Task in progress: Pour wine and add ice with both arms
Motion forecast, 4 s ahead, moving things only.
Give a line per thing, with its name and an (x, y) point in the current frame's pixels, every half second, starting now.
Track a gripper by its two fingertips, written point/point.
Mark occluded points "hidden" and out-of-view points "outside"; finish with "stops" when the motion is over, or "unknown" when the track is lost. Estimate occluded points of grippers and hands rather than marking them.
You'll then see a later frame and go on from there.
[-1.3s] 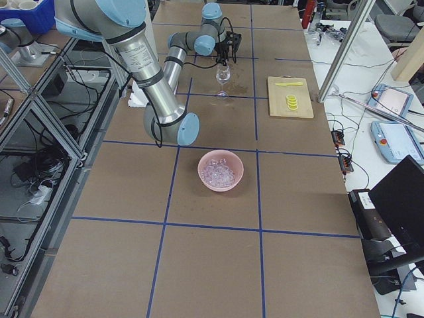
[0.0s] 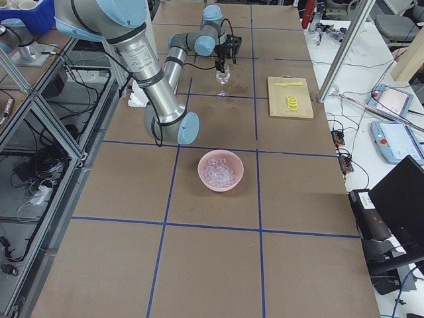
robot's right gripper: (228, 60)/(223, 73) (239, 81)/(236, 95) (248, 128)/(250, 144) (249, 175)/(254, 195) (247, 188)/(253, 210) (246, 186)/(251, 208) (246, 184)/(250, 205) stops

